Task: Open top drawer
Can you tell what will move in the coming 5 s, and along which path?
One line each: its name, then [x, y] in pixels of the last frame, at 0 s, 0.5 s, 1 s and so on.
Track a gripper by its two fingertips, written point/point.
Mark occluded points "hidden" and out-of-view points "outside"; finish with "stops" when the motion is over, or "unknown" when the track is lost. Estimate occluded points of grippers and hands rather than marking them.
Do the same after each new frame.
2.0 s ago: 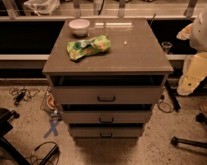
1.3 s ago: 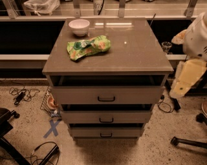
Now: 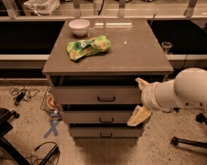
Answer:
grey top drawer: [107, 92] [107, 92] [107, 92] [107, 92] [107, 92] [107, 93] [106, 96] [106, 98] [107, 100] [107, 102] [107, 104]
robot gripper: [136, 79]/[129, 124] [137, 76]/[128, 120] [134, 77]/[125, 119] [136, 78]/[128, 117] [133, 80]/[128, 115] [129, 86]/[127, 108] [131, 94]/[130, 102] [132, 97]/[132, 106] [133, 101]/[133, 110] [134, 105]/[134, 114] [136, 109]/[136, 117]

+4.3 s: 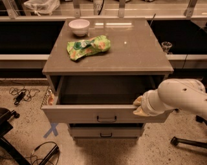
grey top drawer: [107, 101] [107, 103] [107, 105] stops
robot gripper: [134, 103]/[134, 112] [135, 107]/[136, 116] [137, 111]/[137, 120] [138, 114]/[138, 122] [138, 110]/[139, 126] [140, 101]/[141, 135] [143, 92]/[147, 136] [152, 85]/[153, 108] [158, 85]/[157, 89] [146, 91]/[146, 94] [136, 98]/[135, 102]

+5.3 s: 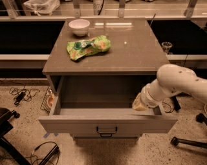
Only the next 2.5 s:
grey top drawer: [107, 106] [108, 111] [108, 115] [108, 117] stops
robot gripper: [133, 104]/[133, 108] [133, 112]/[133, 116] [134, 121]/[134, 125] [134, 127]/[134, 133] [134, 125]/[134, 134] [134, 124]/[134, 135]

